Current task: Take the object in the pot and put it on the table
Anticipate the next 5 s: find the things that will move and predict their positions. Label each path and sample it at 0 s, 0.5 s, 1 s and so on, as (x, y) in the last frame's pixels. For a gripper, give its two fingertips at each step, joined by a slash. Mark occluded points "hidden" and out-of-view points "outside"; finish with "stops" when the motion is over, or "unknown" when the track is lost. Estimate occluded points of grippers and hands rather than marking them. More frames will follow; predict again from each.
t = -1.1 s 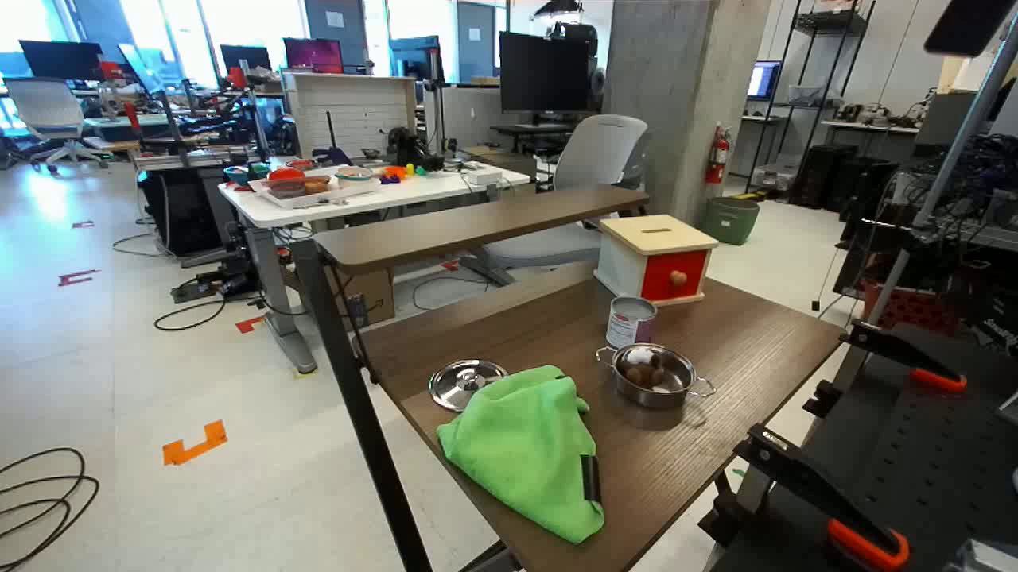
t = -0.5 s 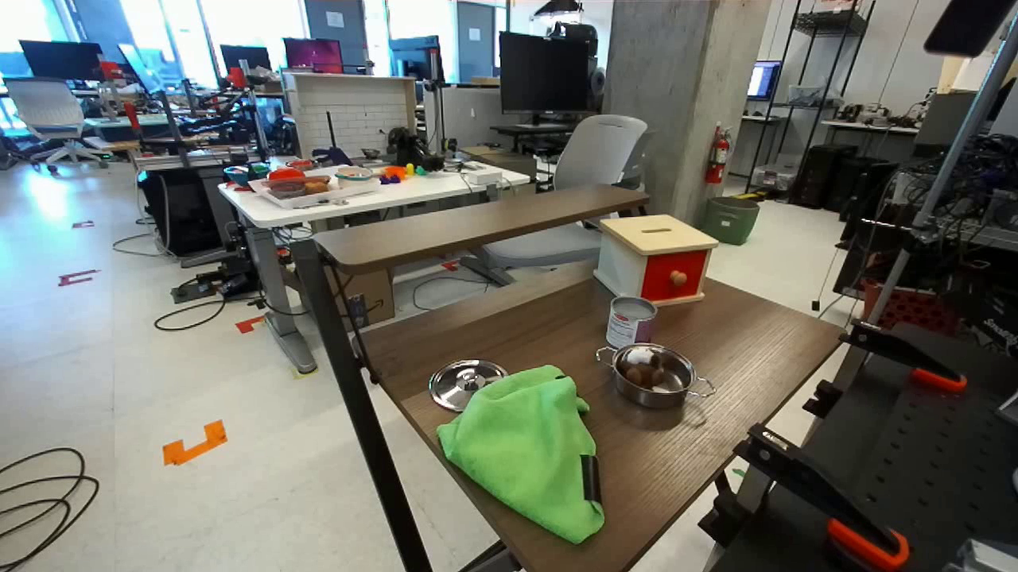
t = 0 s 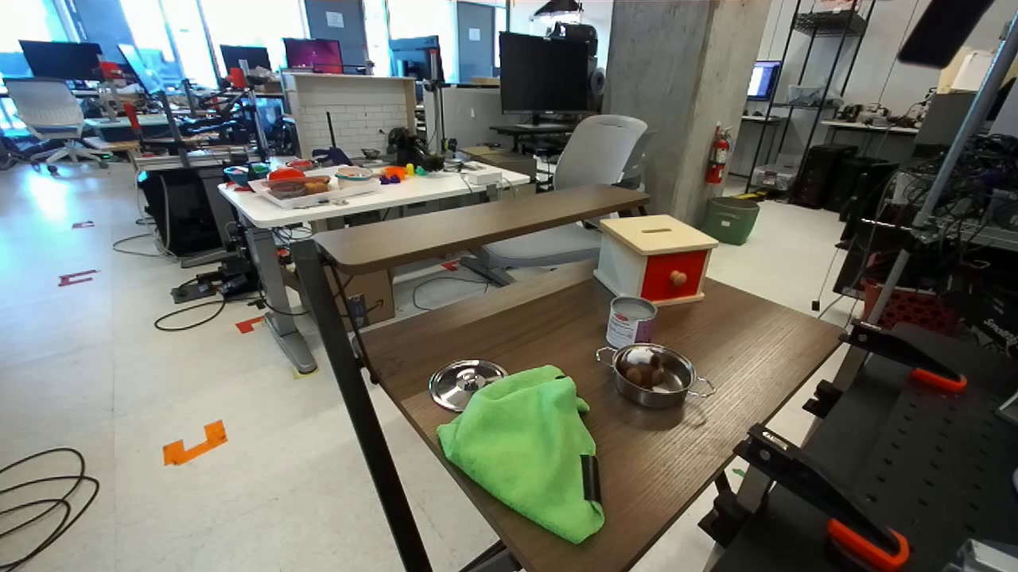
brown plush toy: (649, 377) (649, 377) (649, 377) (649, 377) (649, 377) (647, 377) (636, 377) (625, 377) stops
steel pot: (654, 377) (654, 377) (654, 377) (654, 377) (654, 377) (651, 377) (636, 380) (622, 383) stops
gripper: (917, 60)/outside (792, 162)/(717, 153) (742, 258)/(673, 270) (724, 300)/(661, 316) (712, 333)/(652, 350) (682, 345)/(623, 359) (653, 353)/(624, 359) (638, 356)/(637, 356) (642, 336)/(610, 341) (666, 338)/(602, 350) (668, 354)/(610, 365)

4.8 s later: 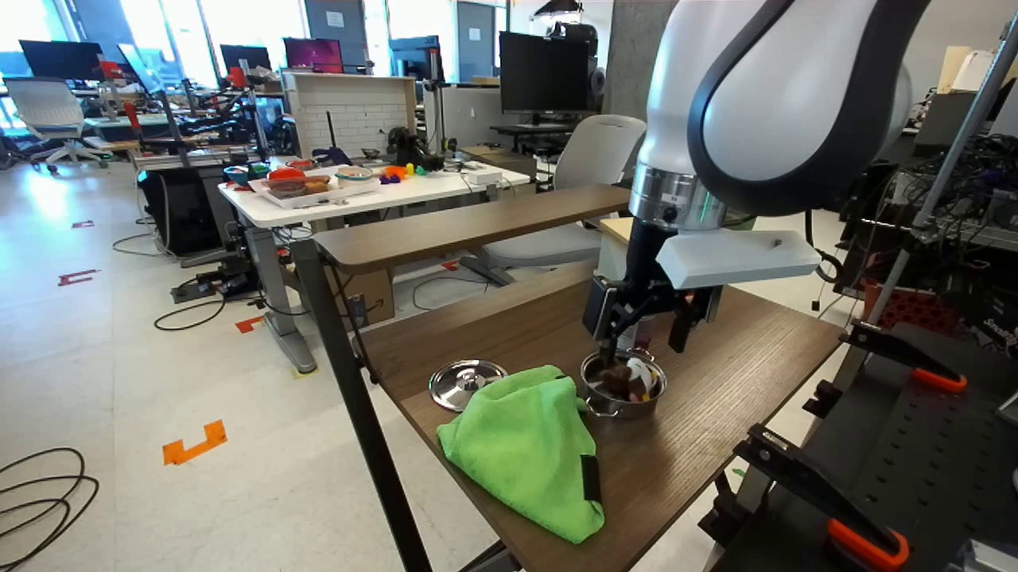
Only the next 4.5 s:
brown plush toy: (625, 381) (619, 382) (615, 383) (621, 368) (658, 296) (718, 247) (790, 260) (787, 293) (771, 313) (768, 318)
gripper: (672, 348)/(608, 360) (645, 360)/(609, 367) (618, 369)/(613, 370) (615, 365)/(612, 366) (629, 299)/(626, 299) (725, 228)/(721, 228) (811, 247)/(808, 247) (795, 287)/(792, 287) (791, 295)/(765, 296) unknown

